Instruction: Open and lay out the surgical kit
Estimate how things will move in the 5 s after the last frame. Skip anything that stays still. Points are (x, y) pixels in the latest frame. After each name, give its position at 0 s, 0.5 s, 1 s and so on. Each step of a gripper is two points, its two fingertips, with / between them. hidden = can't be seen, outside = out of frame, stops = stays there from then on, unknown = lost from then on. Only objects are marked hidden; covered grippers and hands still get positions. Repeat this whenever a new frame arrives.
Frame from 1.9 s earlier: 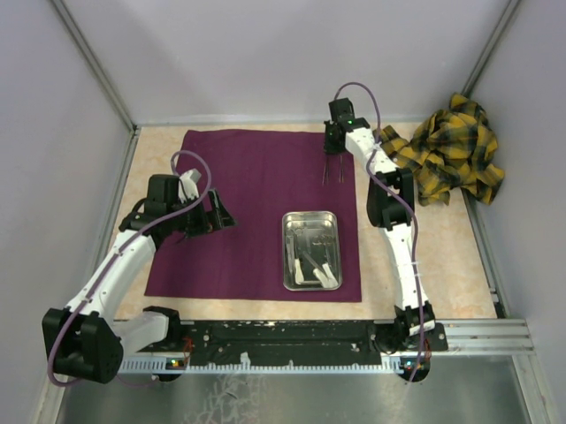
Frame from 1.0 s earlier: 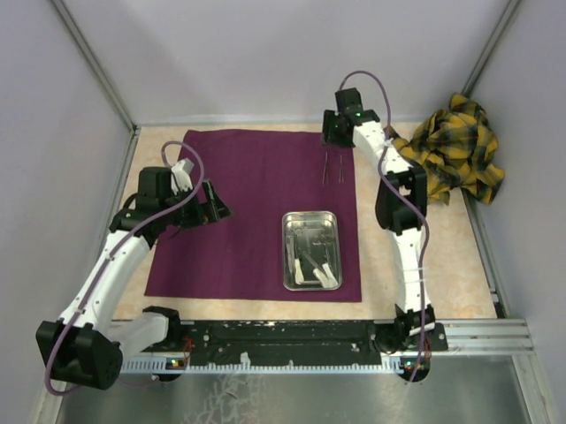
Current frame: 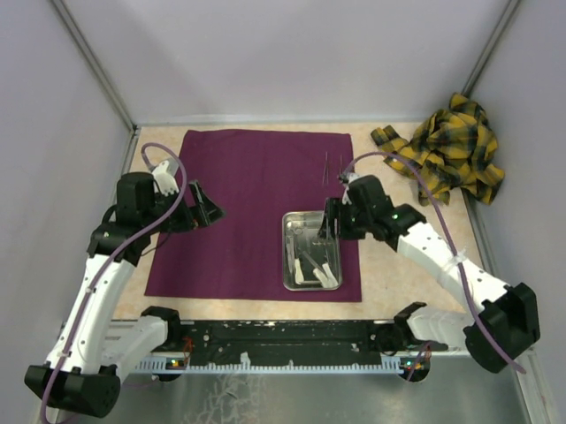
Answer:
steel tweezers: (311, 261) (311, 261) (311, 261) (311, 261) (311, 261) (311, 260) (312, 256) (310, 250) (294, 247) (287, 241) (285, 241)
robot's left gripper: (200, 218)/(224, 212) (202, 224)/(225, 218) (202, 224)/(225, 218) (202, 224)/(226, 218) (203, 224)/(226, 217) (203, 224)/(226, 217) (203, 224)/(226, 217) (203, 223)/(226, 217) (224, 235)/(240, 226) (256, 237)/(270, 228) (271, 225)/(280, 220)
robot's right gripper: (319, 234)/(336, 233) (315, 262)/(324, 260) (313, 259)/(320, 256) (312, 261)/(319, 258) (312, 261)/(316, 258) (313, 259)/(314, 259) (309, 248)/(309, 248) (308, 238)/(308, 238) (292, 238)/(292, 238) (285, 235)/(286, 234) (282, 237)/(283, 236)

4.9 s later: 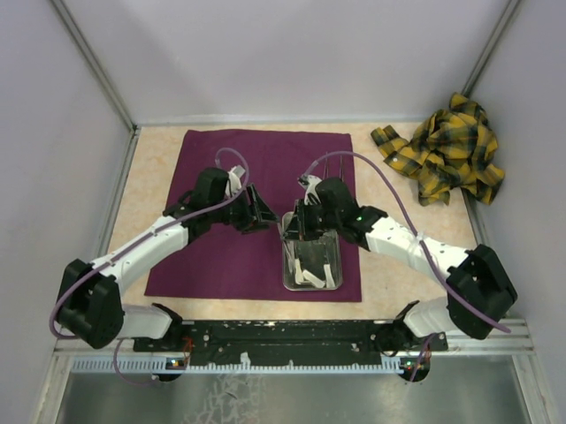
steel tweezers: (285, 240) (286, 242) (290, 222) (299, 198) (304, 183) (293, 189) hidden hidden hidden hidden (315, 157)
robot's left gripper: (269, 226)/(280, 220) (280, 223)/(282, 222) (284, 219)/(284, 219) (302, 181)/(302, 181) (304, 170)/(304, 170) (291, 172)/(291, 172) (285, 169)/(285, 169) (280, 176)/(280, 176) (279, 175)/(279, 175) (254, 175)/(275, 164) (230, 179)/(252, 169)
robot's right gripper: (283, 236)/(283, 236) (282, 236)/(282, 236) (282, 234)/(285, 234) (318, 214)/(328, 215) (339, 214)/(350, 216) (316, 203)/(326, 202) (285, 198)/(297, 194) (282, 196)/(292, 192) (285, 198)/(286, 198) (285, 199)/(286, 199) (315, 162)/(315, 162)

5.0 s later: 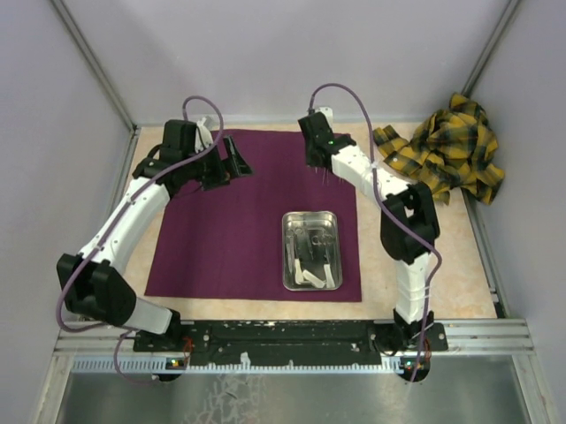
steel tweezers: (315, 157) (312, 165) (315, 167) stops
robot's left gripper: (229, 181)/(252, 172) (225, 200)/(247, 193) (223, 201)/(246, 192) (221, 201)/(243, 193) (220, 203)/(242, 194) (219, 203)/(240, 194) (217, 204)/(239, 194) (215, 202)/(236, 193) (208, 202)/(230, 193) (198, 217)/(221, 210) (193, 246)/(216, 239)
robot's right gripper: (315, 161)/(315, 161) (312, 171)/(312, 171) (315, 171)/(315, 171) (318, 172)/(318, 172) (317, 172)/(317, 172) (314, 173)/(316, 172) (312, 173)/(316, 173) (311, 168)/(320, 168) (316, 154)/(333, 154) (323, 203)/(345, 201) (321, 253)/(337, 252)

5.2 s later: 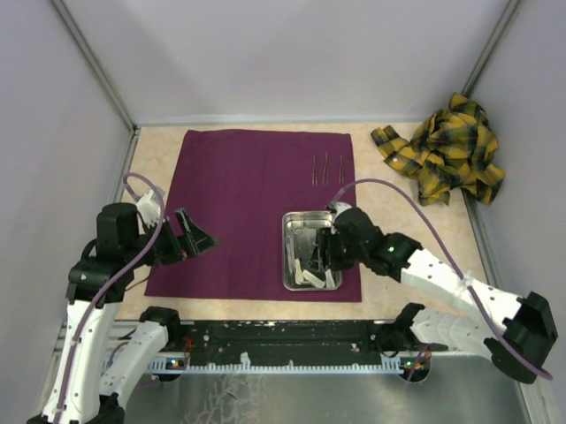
flat steel instrument: (291, 252) (291, 252) (291, 252) (291, 252) (291, 252) (295, 251) (296, 248) (308, 247) (313, 247) stops
robot's left gripper: (194, 248)/(216, 240) (198, 239)/(221, 231) (201, 236)/(224, 228) (201, 237)/(224, 229) (201, 237)/(224, 229) (200, 237)/(224, 229) (201, 237)/(224, 229) stops
robot's right gripper: (309, 263)/(322, 262) (297, 272)/(303, 272) (289, 273)/(294, 272) (289, 275)/(293, 275) (290, 274)/(293, 273) (294, 275)/(294, 275) (292, 265)/(292, 265) (309, 271)/(309, 271) (306, 273)/(314, 273) (299, 245)/(306, 244) (306, 239)/(311, 239)

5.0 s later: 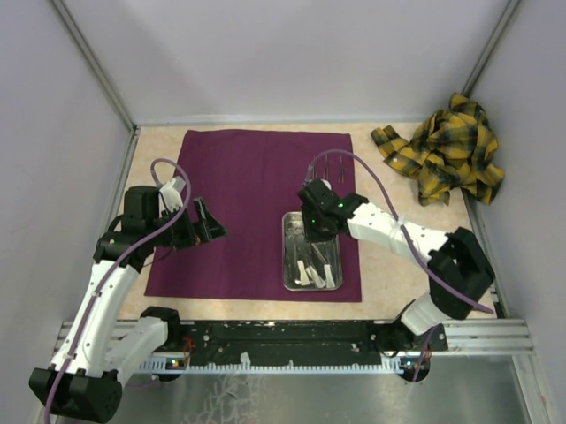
long steel tweezers: (295, 250) (295, 250) (295, 250) (295, 250) (299, 251) (305, 247) (308, 197) (305, 184) (303, 178) (301, 172) (302, 170)
robot's right gripper: (307, 240)/(312, 239) (305, 241)/(308, 240) (303, 248)/(306, 247) (301, 245)/(304, 244) (302, 244)/(302, 244) (301, 232)/(301, 232) (306, 171)/(306, 171) (295, 154)/(295, 154) (302, 152)/(302, 152) stops

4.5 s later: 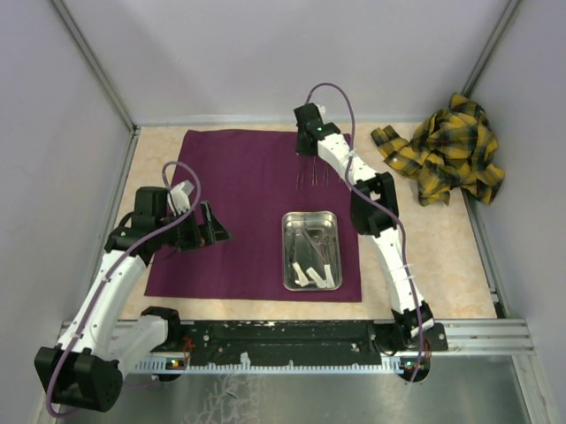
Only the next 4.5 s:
robot's left gripper: (209, 243)/(231, 236) (209, 242)/(231, 235) (210, 242)/(231, 234) (209, 238)/(231, 231) (203, 226)/(226, 219) (200, 230)/(222, 225) (204, 239)/(226, 232) (207, 235)/(228, 228) stops
robot's right gripper: (303, 154)/(303, 154) (302, 151)/(302, 151) (300, 156)/(303, 156) (297, 155)/(305, 156) (305, 127)/(317, 128) (317, 214)/(328, 212) (317, 246)/(326, 244) (318, 252)/(324, 251) (318, 252)/(319, 252) (315, 247)/(315, 247)

